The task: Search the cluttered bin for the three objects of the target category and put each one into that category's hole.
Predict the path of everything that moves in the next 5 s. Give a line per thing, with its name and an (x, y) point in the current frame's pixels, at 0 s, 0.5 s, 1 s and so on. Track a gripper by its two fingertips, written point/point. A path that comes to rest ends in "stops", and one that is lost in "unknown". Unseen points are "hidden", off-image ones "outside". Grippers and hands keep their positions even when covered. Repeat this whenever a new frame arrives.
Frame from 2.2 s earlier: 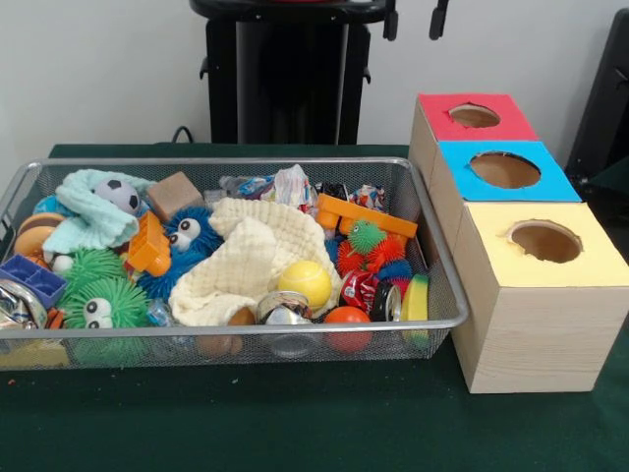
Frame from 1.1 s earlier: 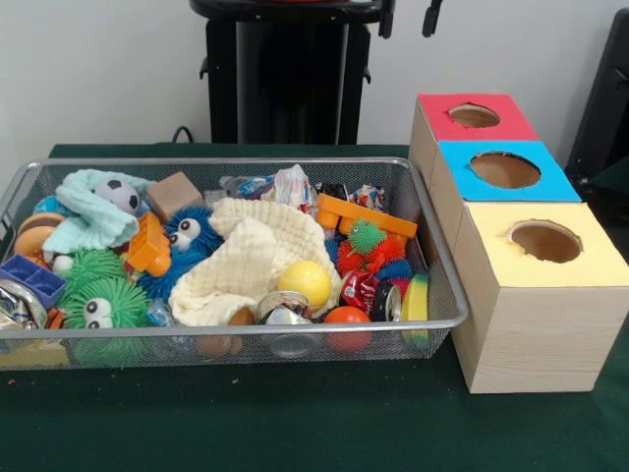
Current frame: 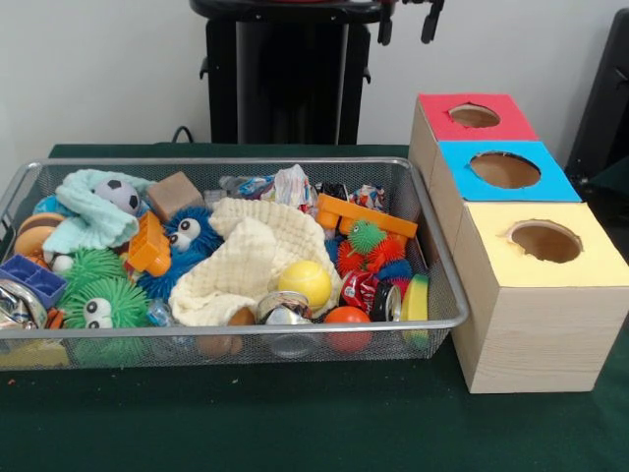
gripper: (417, 42)/(386, 45) (418, 40)/(387, 42) (404, 46)/(371, 48) (363, 62)/(330, 63) (350, 80)/(317, 82) (347, 108)/(314, 110) (340, 123)/(308, 125) (333, 135)/(300, 138) (330, 138)/(297, 141) (314, 139)/(281, 140) (289, 142)/(256, 144)

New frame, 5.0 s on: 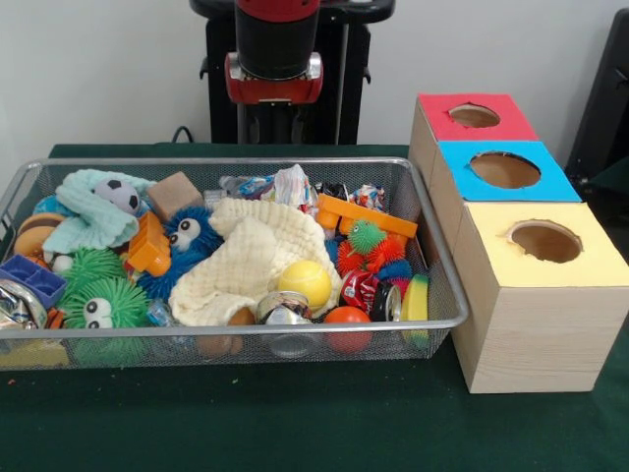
gripper: (289, 142)/(256, 144) (274, 148)/(240, 149) (269, 152)/(235, 154) (264, 156)/(230, 158) (260, 159)/(226, 160) (261, 159)/(227, 160) (266, 159)/(232, 161) (269, 160)/(235, 162) (278, 164)/(245, 167) (295, 166)/(262, 170) (294, 167)/(262, 170)

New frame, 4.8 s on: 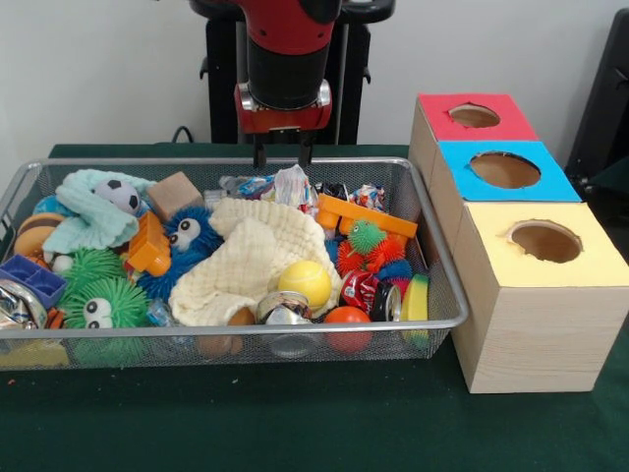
gripper: (294, 167)/(262, 170) (294, 167)/(262, 170) (291, 171)/(258, 174) (279, 185)/(244, 187) (261, 191)/(225, 193) (260, 191)/(223, 193) (261, 190)/(224, 192) (263, 188)/(228, 190) (264, 189)/(228, 191) (268, 189)/(233, 191) (310, 181)/(276, 184)

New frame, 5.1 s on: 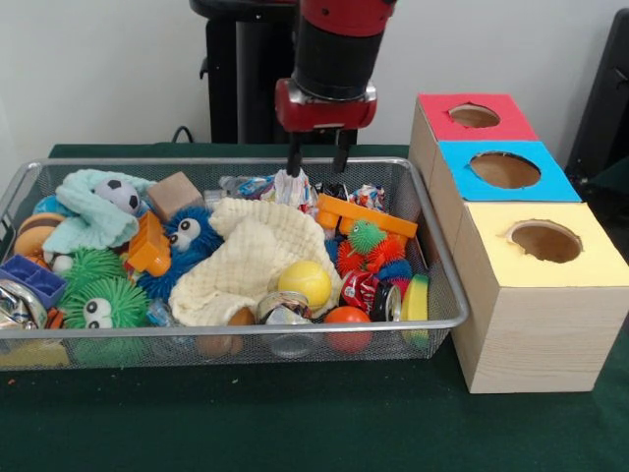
gripper: (325, 175)/(293, 178) (355, 162)/(326, 165) (359, 180)/(331, 184) (360, 181)/(332, 185) (366, 175)/(339, 177) (378, 174)/(352, 177) (356, 174)/(328, 176) (339, 187)/(311, 188) (338, 197)/(309, 199) (340, 197)/(311, 201) (350, 197)/(321, 203)

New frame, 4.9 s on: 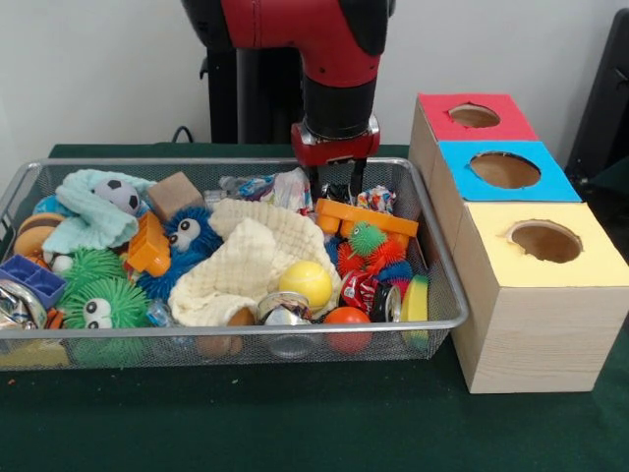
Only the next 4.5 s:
gripper: (342, 196)/(313, 202) (364, 200)/(335, 208) (397, 202)/(370, 213) (404, 204)/(376, 216) (408, 192)/(380, 205) (381, 163)/(351, 176) (369, 145)/(339, 160) (358, 168)/(327, 183) (332, 189)/(303, 207) (306, 208)/(278, 229)

